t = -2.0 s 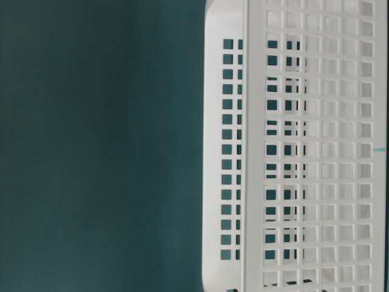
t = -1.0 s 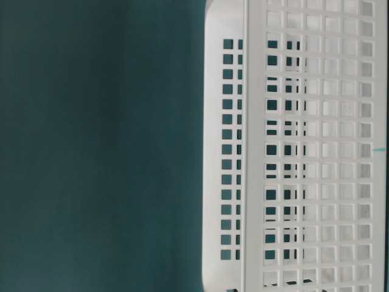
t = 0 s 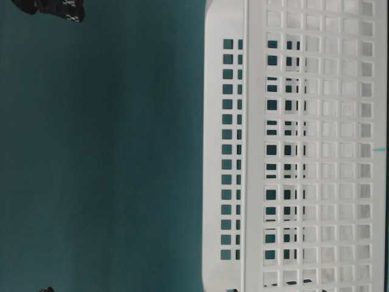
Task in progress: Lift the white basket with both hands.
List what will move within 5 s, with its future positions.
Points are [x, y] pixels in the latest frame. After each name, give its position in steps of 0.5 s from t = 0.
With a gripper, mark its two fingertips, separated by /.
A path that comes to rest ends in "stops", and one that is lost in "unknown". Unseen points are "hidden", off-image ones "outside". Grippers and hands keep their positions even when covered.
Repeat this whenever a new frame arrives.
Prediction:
white perforated plastic basket: [295, 146] [295, 146] [295, 146] [295, 146] [295, 146] [295, 146] [295, 146] [295, 148] [294, 148] [215, 146] [122, 142]
right gripper: outside outside [177, 6]/[177, 2] [199, 15]/[199, 11] [225, 22]/[225, 17] [251, 28]/[251, 21] [276, 34]/[276, 25] [294, 15]/[293, 4] [296, 11]/[295, 0] outside outside
left gripper: outside outside outside [200, 291]/[200, 291] [217, 285]/[217, 288] [245, 275]/[244, 280] [272, 264]/[272, 273] [293, 284]/[288, 289] [295, 288]/[290, 291] outside outside

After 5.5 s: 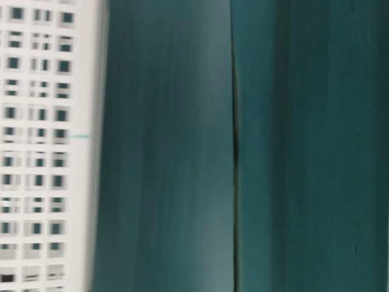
white perforated plastic basket: [30, 139] [10, 139] hidden hidden hidden [16, 140] [65, 142] [132, 143] [195, 144] [258, 145] [276, 146]
right gripper: outside outside outside outside outside outside outside outside outside [263, 6]/[272, 0] [279, 7]/[289, 0]
left gripper: outside outside outside outside outside outside outside [117, 280]/[136, 290] [185, 281]/[201, 291] [253, 283]/[266, 291] [272, 288]/[284, 291]

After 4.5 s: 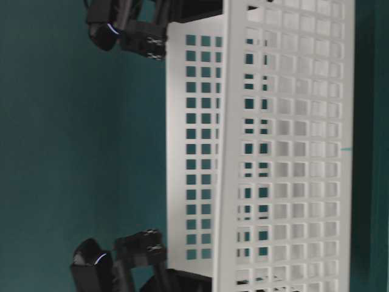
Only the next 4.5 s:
white perforated plastic basket: [260, 145] [276, 146] [283, 146] [288, 148] [289, 148] [291, 148] [298, 145] stops
right gripper: [263, 6]/[272, 0] [280, 7]/[289, 0] [286, 4]/[297, 0] [295, 9]/[304, 1] [295, 9]/[305, 2] [295, 12]/[306, 5] [295, 25]/[304, 20] [277, 37]/[282, 29] [240, 24]/[243, 18] [219, 17]/[220, 12]
left gripper: [255, 283]/[267, 291] [272, 288]/[284, 291] [282, 290]/[294, 291] [288, 291]/[300, 291] [290, 289]/[303, 291] [292, 285]/[304, 290] [293, 267]/[300, 275] [290, 244]/[291, 253] [252, 252]/[254, 259] [230, 257]/[233, 263]

